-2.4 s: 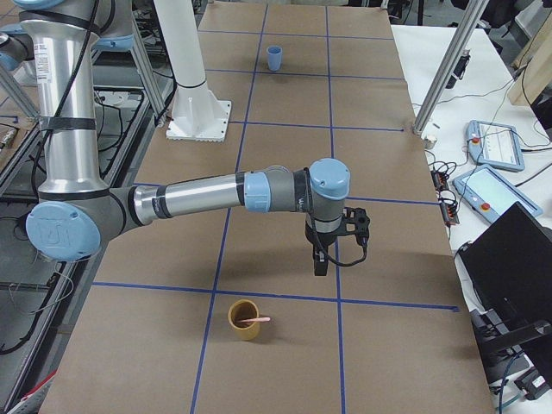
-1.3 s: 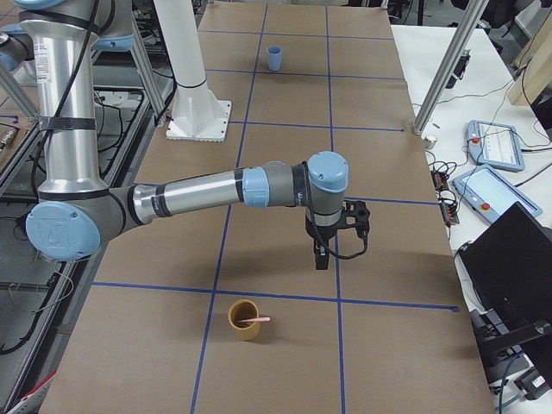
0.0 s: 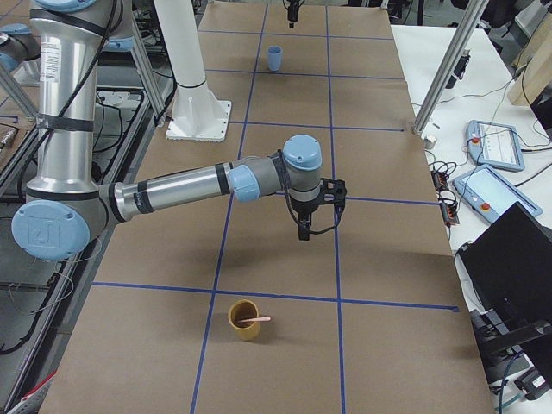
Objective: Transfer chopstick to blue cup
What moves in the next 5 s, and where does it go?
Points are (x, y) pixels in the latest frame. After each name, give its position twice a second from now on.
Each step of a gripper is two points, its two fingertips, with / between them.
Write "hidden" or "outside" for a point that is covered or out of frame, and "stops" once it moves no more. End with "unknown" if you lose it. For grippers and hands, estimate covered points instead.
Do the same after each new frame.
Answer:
blue cup: (274, 58) (274, 58) (274, 58) (278, 63) (286, 73) (293, 85) (294, 99) (296, 114) stops
robot's left gripper: (295, 25)/(291, 31) (283, 42)/(279, 48) (279, 49)/(275, 54) (276, 53)/(276, 53) (282, 55)/(282, 56) (293, 82)/(293, 82) (293, 105)/(293, 105) (294, 101)/(295, 106) (312, 64)/(312, 72) (334, 25)/(328, 32) (336, 6)/(329, 13)
robot's right gripper: (307, 212)/(306, 238) (306, 211)/(304, 237) (305, 212)/(304, 238) (306, 211)/(304, 237) (307, 210)/(306, 236) (307, 210)/(306, 236) (307, 210)/(306, 236) (308, 208)/(307, 234) (310, 215)/(310, 242) (293, 247)/(294, 277) (270, 285)/(260, 318)

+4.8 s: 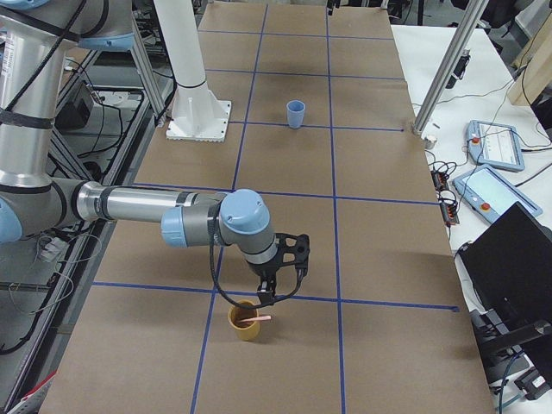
pink chopstick: (254, 320) hidden hidden hidden hidden (256, 304) (270, 283) (290, 253) (302, 202) (312, 144) (314, 111)
yellow-brown cup: (244, 319) (244, 319) (244, 319) (245, 317) (246, 315) (248, 310) (249, 307) stops
robot's left gripper: (336, 11)/(329, 18) (335, 6)/(328, 12) (335, 6)/(327, 12) (335, 6)/(327, 12) (335, 6)/(327, 12) (335, 6)/(327, 12) (334, 5)/(327, 11) outside/(325, 6) outside outside outside
robot's right gripper: (278, 267)/(274, 299) (271, 301)/(256, 334) (275, 305)/(259, 335) (274, 304)/(263, 327) (273, 312)/(271, 316) (279, 297)/(278, 300) (286, 282)/(285, 285) (320, 246)/(319, 250) (349, 184)/(348, 186) (348, 124)/(346, 126) (332, 92)/(330, 94)

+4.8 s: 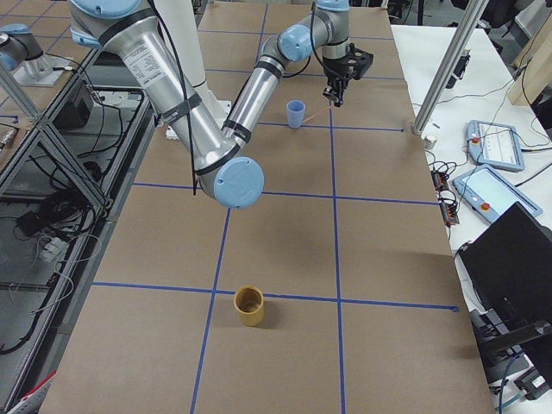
pink chopstick: (317, 114) (310, 108) (303, 102) (300, 102) stops
robot's right gripper: (339, 106)/(337, 107) (326, 86)/(324, 87) (316, 91)/(315, 92) (309, 99)/(307, 100) (311, 95)/(304, 101) (331, 86)/(322, 99) (358, 116)/(355, 132) (352, 171)/(355, 192) (309, 237)/(310, 265) (291, 254)/(289, 284) (290, 256)/(288, 286)

